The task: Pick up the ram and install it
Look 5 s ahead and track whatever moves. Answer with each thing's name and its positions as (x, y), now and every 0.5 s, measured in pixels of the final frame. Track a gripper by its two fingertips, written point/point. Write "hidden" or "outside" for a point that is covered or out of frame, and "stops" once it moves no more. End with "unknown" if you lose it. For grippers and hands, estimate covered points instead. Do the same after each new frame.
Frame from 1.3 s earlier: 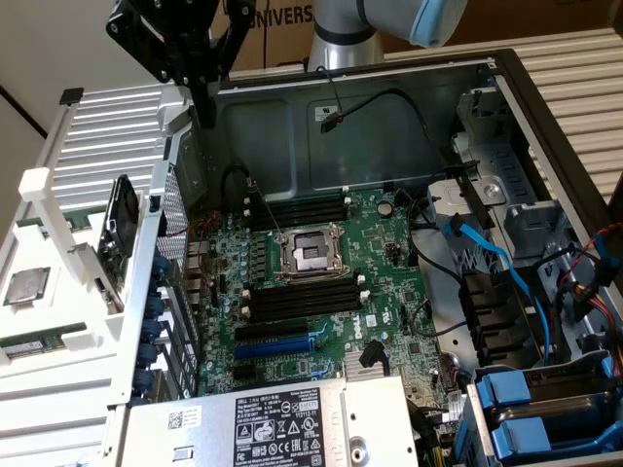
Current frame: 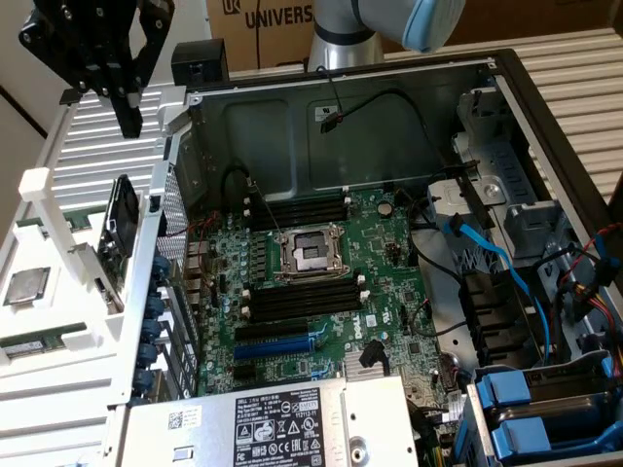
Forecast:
black robot gripper: (130, 137)/(135, 130) (110, 141)/(114, 134) (80, 145)/(86, 138) (46, 150)/(52, 143) (21, 153)/(28, 147) outside outside outside outside outside outside

